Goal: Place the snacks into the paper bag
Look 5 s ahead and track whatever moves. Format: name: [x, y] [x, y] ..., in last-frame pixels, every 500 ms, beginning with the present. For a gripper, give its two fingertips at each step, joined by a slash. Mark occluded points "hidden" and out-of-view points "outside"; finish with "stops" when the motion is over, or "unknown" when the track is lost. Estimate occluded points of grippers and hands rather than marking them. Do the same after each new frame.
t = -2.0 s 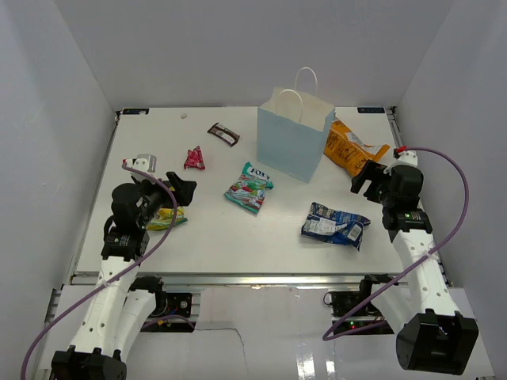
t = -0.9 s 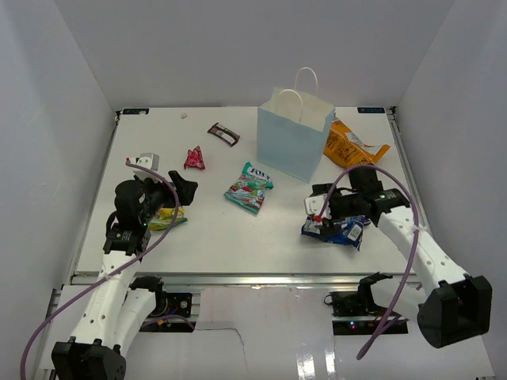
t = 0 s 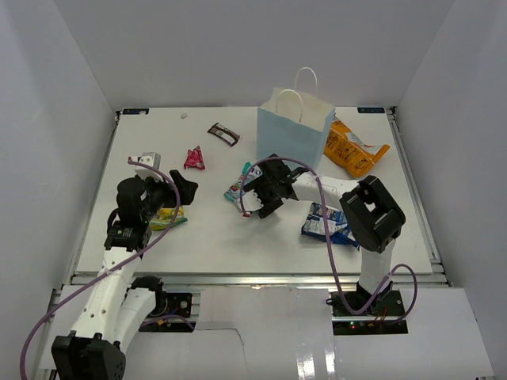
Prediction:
teal candy bag: [249, 188] [246, 189] [257, 158] [313, 77] [310, 94] hidden hidden hidden hidden hidden hidden
small red snack packet: [194, 158] [194, 158] [194, 158] [194, 158] [194, 158] [194, 158] [194, 158] [194, 158] [194, 158] hidden [263, 82]
robot's left gripper: [174, 184]/[196, 184] [173, 184]/[196, 184] [172, 184]/[195, 184] [172, 185]/[195, 184] [172, 185]/[195, 184] [179, 187]/[199, 179] [184, 165]/[202, 156] [186, 160]/[204, 156] [192, 161]/[192, 161] [208, 129]/[209, 129] [267, 82]/[268, 82]
robot's right gripper: [264, 204]/[255, 188] [255, 200]/[253, 197] [264, 164]/[264, 161] [320, 84]/[321, 81] [315, 99]/[316, 97] [317, 113]/[325, 103] [329, 169]/[341, 156] [325, 194]/[336, 182] stops

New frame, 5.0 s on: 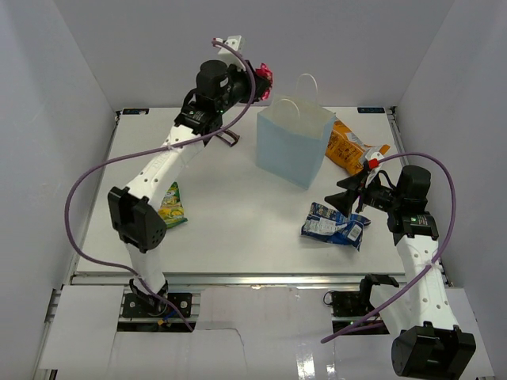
small red snack packet: [263, 82] [286, 95] hidden hidden hidden hidden hidden hidden hidden hidden hidden
dark blue chip bag: [335, 226] [335, 226] [335, 226] [335, 226] [336, 226] [323, 197] [309, 152] [306, 78] [298, 104] [289, 135] [289, 135]
robot's left gripper: [267, 82]/[268, 82] [289, 97]/[291, 97] [278, 95]/[297, 97] [206, 138]/[233, 145] [193, 186]/[219, 193] [191, 187]/[217, 194] [190, 186]/[216, 193] [187, 186]/[214, 192] [186, 186]/[213, 191] [182, 188]/[209, 190] [161, 199]/[184, 191]
robot's right gripper: [325, 197]/[336, 183] [325, 197]/[336, 183] [325, 200]/[339, 182] [331, 228]/[340, 205] [335, 236]/[339, 225] [323, 219]/[323, 219] [306, 150]/[306, 150] [305, 77]/[305, 77] [299, 104]/[301, 99] [322, 98]/[332, 86] [323, 194]/[334, 184]

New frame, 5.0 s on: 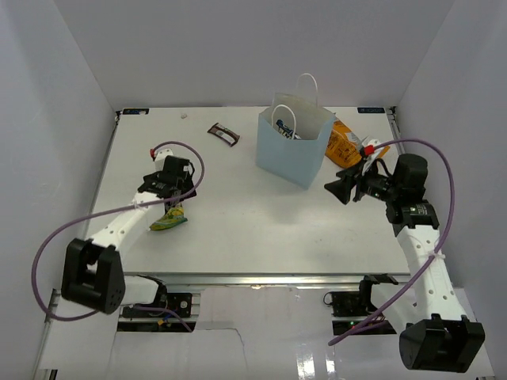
dark blue chip bag: [289, 135] [289, 135] [289, 135] [289, 135] [289, 135] [296, 135] [302, 134] stops
green and yellow candy bag: [166, 207] [166, 206] [173, 194] [220, 122] [272, 69] hidden hidden [279, 138] stops
robot's left gripper: [162, 198]/[186, 191] [164, 203]/[179, 200] [177, 190]/[177, 190] [217, 120]/[217, 120] [269, 61]/[269, 61] [285, 76]/[285, 76] [281, 77]/[292, 67] [231, 104]/[253, 108] [201, 184]/[224, 194] stops
robot's right gripper: [324, 184]/[335, 173] [324, 199]/[336, 187] [325, 199]/[336, 186] [325, 199]/[336, 186] [325, 200]/[336, 187] [325, 199]/[337, 187] [327, 198]/[340, 186] [341, 176]/[359, 166] [344, 141]/[362, 133] [330, 138]/[346, 131] [341, 142]/[342, 142]

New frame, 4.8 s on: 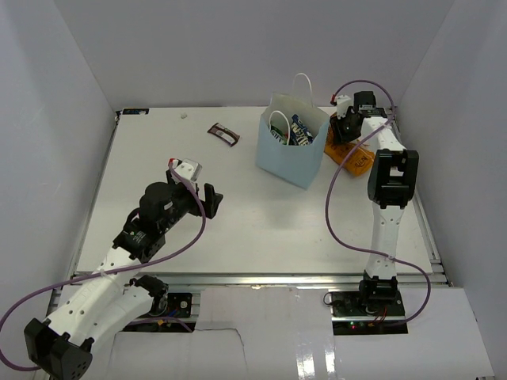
large orange chip bag: [352, 148] [359, 152] [362, 144] [360, 125] [348, 125] [337, 131] [326, 112] [307, 82] [291, 73] [279, 73] [269, 78]
robot's left gripper: [198, 184]/[222, 194] [197, 184]/[221, 194] [197, 183]/[221, 193] [197, 183]/[221, 193] [209, 164]/[231, 173] [264, 110]/[277, 111] [306, 102]/[316, 103] [303, 63]/[312, 63] [311, 82]/[320, 83] [311, 82]/[319, 83] [307, 82]/[315, 84]
robot's right gripper: [335, 143]/[343, 139] [355, 151]/[355, 151] [359, 139]/[359, 139] [358, 119]/[358, 119] [348, 110]/[348, 110] [337, 137]/[337, 137] [319, 115]/[319, 115] [299, 67]/[299, 67] [281, 75]/[281, 75] [275, 70]/[275, 70] [263, 75]/[263, 75]

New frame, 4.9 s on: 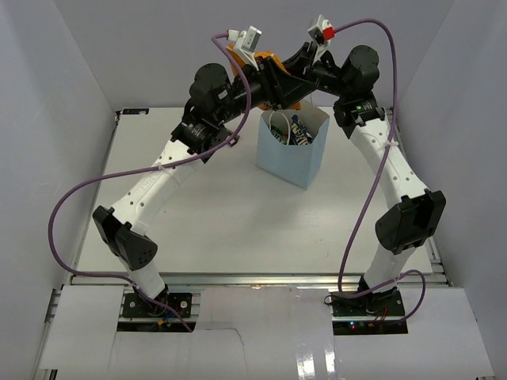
large orange chip bag: [267, 77] [275, 84] [282, 91] [287, 100] [287, 111] [289, 114] [285, 118] [285, 119] [287, 120] [291, 119] [293, 119]
robot's left gripper: [307, 82]/[315, 84] [313, 93]/[321, 94] [314, 96]/[323, 97] [306, 86]/[322, 89] [288, 83]/[308, 86] [251, 99]/[275, 102] [244, 118]/[267, 119] [229, 131]/[250, 130] [242, 135]/[263, 135] [264, 112]/[284, 112] [265, 119]/[285, 119]
robot's right gripper: [263, 72]/[263, 72] [276, 83]/[276, 83] [283, 97]/[283, 97] [287, 92]/[287, 92] [285, 104]/[285, 104] [292, 104]/[293, 103] [293, 105]/[295, 102] [310, 82]/[311, 81] [298, 123]/[298, 123] [302, 110]/[304, 108] [287, 98]/[290, 95]

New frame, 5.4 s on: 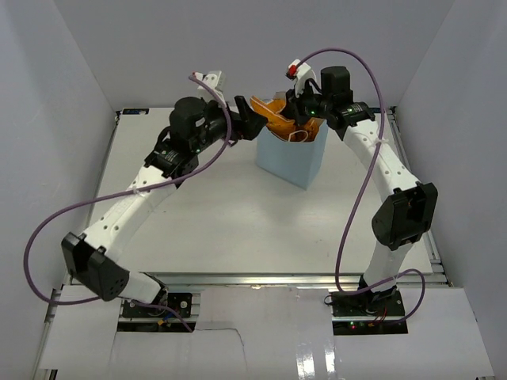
brown chocolate bar: [223, 135] [223, 135] [223, 135] [223, 135] [222, 132] [214, 117] [227, 80] [276, 105] [299, 117] stops
robot's left gripper: [243, 115]/[265, 118] [214, 119]/[235, 113] [217, 131]/[233, 120] [216, 145]/[229, 131] [223, 139]/[226, 135] [217, 136]/[217, 136] [236, 83]/[236, 83] [294, 105]/[294, 105] [285, 102]/[306, 108] [199, 174]/[223, 190] [199, 191]/[222, 206]
robot's right gripper: [281, 114]/[282, 113] [282, 125]/[283, 124] [286, 124]/[292, 117] [325, 138]/[337, 126] [321, 194]/[330, 183] [321, 193]/[330, 181] [326, 189]/[337, 178] [328, 190]/[339, 178] [327, 191]/[346, 174] [340, 185]/[365, 177] [348, 182]/[374, 178]

